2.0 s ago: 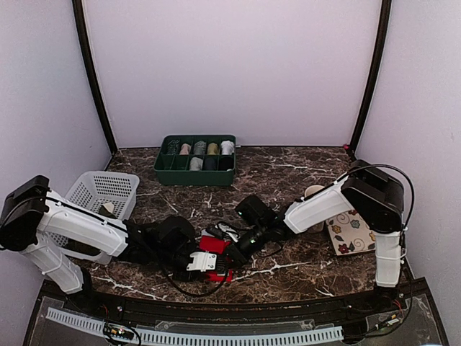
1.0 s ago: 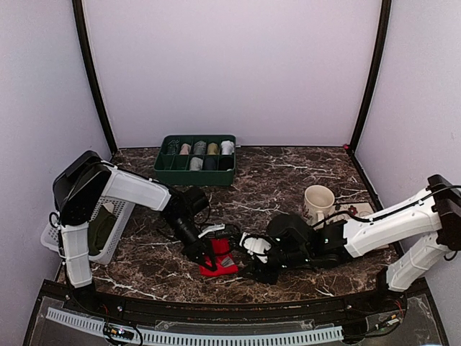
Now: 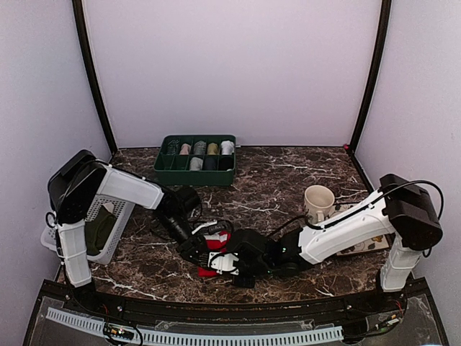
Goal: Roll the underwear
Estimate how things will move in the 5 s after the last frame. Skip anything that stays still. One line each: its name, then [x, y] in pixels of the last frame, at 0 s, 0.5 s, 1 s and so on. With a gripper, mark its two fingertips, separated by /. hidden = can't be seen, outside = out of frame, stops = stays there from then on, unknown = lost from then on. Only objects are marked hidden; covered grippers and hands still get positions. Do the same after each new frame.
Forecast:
red underwear with white waistband: [216, 255] [206, 268] [205, 267] [204, 267] [205, 267] [207, 266] [210, 264] [217, 260] stops
robot's left gripper: [210, 262]/[209, 267] [183, 215]/[188, 228] [168, 202]/[175, 218] [189, 257]/[187, 277] [196, 268]/[195, 279] [198, 275]/[198, 278] [199, 276]/[199, 278] [206, 267]/[206, 269] [208, 264]/[208, 265] stops
robot's right gripper: [223, 273]/[223, 271] [212, 282]/[212, 280] [209, 280]/[210, 279] [210, 276]/[212, 276] [211, 276]/[212, 276] [213, 270]/[218, 269] [204, 261]/[209, 261] [217, 259]/[222, 258] [239, 246]/[245, 242] [223, 253]/[228, 247] [223, 259]/[227, 256]

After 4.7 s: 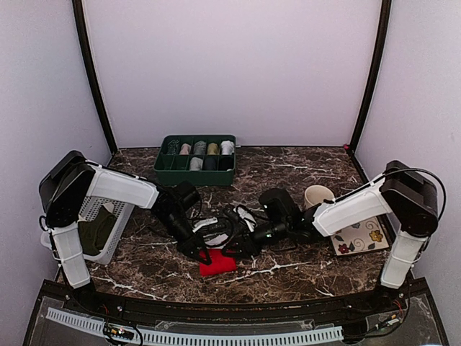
robot's left gripper: [208, 263]/[208, 264] [206, 260]/[207, 262] [191, 232]/[194, 248] [199, 255]/[202, 272] [200, 253]/[203, 270] [200, 252]/[202, 270] [198, 249]/[201, 267] [197, 245]/[201, 264] [201, 252]/[204, 271] [209, 260]/[210, 273] [215, 269]/[215, 274]
robot's right gripper: [222, 253]/[227, 247] [224, 258]/[225, 258] [221, 260]/[222, 260] [221, 260]/[222, 260] [221, 260]/[222, 260] [220, 260]/[221, 260] [220, 260]/[221, 260] [220, 260]/[221, 260] [220, 260]/[221, 260] [220, 260]/[221, 260] [227, 263]/[230, 263]

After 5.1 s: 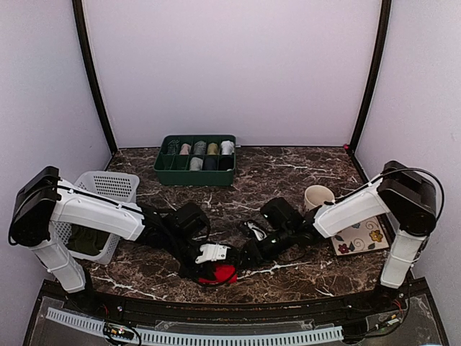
robot's left gripper: [214, 274]/[214, 279] [214, 273]/[214, 275] [212, 270]/[212, 272] [213, 271]/[213, 272] [213, 271]/[213, 272] [213, 266]/[212, 269] [182, 193]/[193, 209] [152, 164]/[173, 182] [175, 199]/[192, 226] [210, 248]/[211, 272] [220, 252]/[219, 271]
robot's right gripper: [235, 265]/[242, 265] [260, 224]/[280, 215] [268, 236]/[282, 216] [247, 284]/[247, 265] [226, 281]/[225, 260] [223, 272]/[223, 269] [227, 274]/[227, 271] [223, 265]/[224, 263] [225, 259]/[225, 259] stops

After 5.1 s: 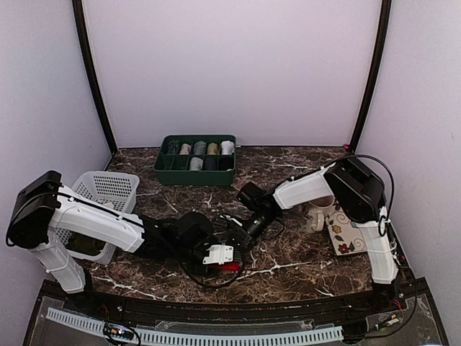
red underwear with white waistband: [219, 259] [220, 257] [221, 256] [223, 256] [216, 254] [203, 226] [175, 153] [166, 155] [171, 158] [178, 163] [179, 161]
robot's left gripper: [220, 252]/[219, 271] [219, 254]/[219, 265] [221, 253]/[220, 268] [221, 252]/[220, 268] [220, 253]/[220, 261] [199, 237]/[202, 243] [169, 150]/[175, 152] [163, 149]/[170, 151] [173, 149]/[179, 152] [180, 158]/[186, 161] [177, 162]/[183, 162]
robot's right gripper: [226, 258]/[227, 259] [225, 256]/[229, 257] [229, 251]/[231, 251] [230, 251]/[231, 251] [230, 244]/[237, 243] [234, 206]/[249, 205] [252, 164]/[268, 167] [257, 172]/[274, 175] [260, 170]/[277, 173] [265, 168]/[282, 172] [266, 168]/[282, 173]

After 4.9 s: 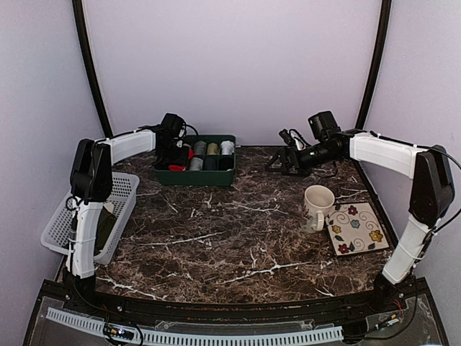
robot's left gripper: [177, 161]/[183, 162] [176, 163]/[182, 163] [176, 168]/[183, 168] [177, 170]/[183, 169] [177, 170]/[183, 169] [171, 170]/[182, 168] [169, 167]/[183, 166] [169, 164]/[180, 164] [170, 164]/[183, 164] [157, 153]/[180, 154] [135, 131]/[161, 130]
robot's right gripper: [266, 168]/[282, 173] [266, 171]/[282, 176] [265, 171]/[282, 175] [265, 169]/[282, 174] [266, 164]/[282, 169] [266, 162]/[282, 168] [266, 162]/[282, 168] [266, 164]/[283, 170] [268, 166]/[285, 172] [272, 160]/[289, 165] [287, 139]/[304, 144]

